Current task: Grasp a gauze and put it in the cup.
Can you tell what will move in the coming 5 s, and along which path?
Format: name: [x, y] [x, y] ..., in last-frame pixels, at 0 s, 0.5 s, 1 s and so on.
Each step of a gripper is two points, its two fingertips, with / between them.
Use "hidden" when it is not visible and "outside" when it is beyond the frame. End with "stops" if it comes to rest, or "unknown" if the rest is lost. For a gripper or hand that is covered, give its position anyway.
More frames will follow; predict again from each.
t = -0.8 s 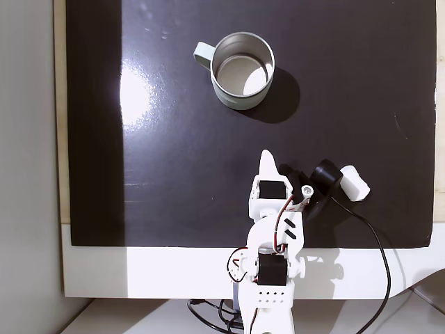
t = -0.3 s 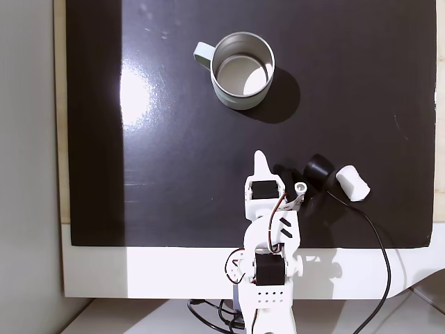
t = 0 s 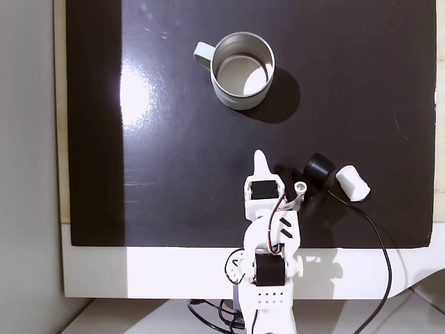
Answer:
white gauze roll: [353, 183] [353, 183] [353, 183] [353, 183] [353, 183] [352, 183] [349, 185] [345, 190] [340, 197] [344, 192] [336, 164]
gripper: [262, 152]/[262, 152] [282, 163]/[282, 163] [333, 181]/[333, 181] [345, 193]/[360, 172] [344, 202]/[366, 170] [340, 208]/[360, 178] [335, 208]/[353, 179] [340, 206]/[354, 184] [342, 206]/[345, 202] [348, 202]/[351, 198] [348, 180]/[352, 175]

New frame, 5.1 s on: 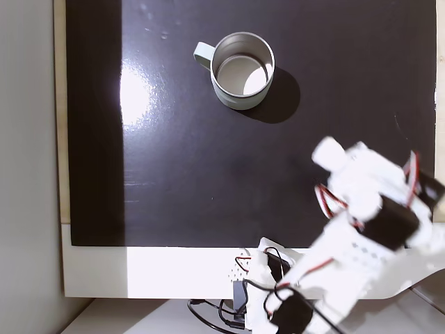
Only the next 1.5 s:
white gauze roll: [334, 158] [282, 111] [243, 79] [230, 72]
gripper: [339, 165]/[343, 159] [279, 109]/[281, 103] [249, 83]/[251, 76] [244, 81]/[246, 71]

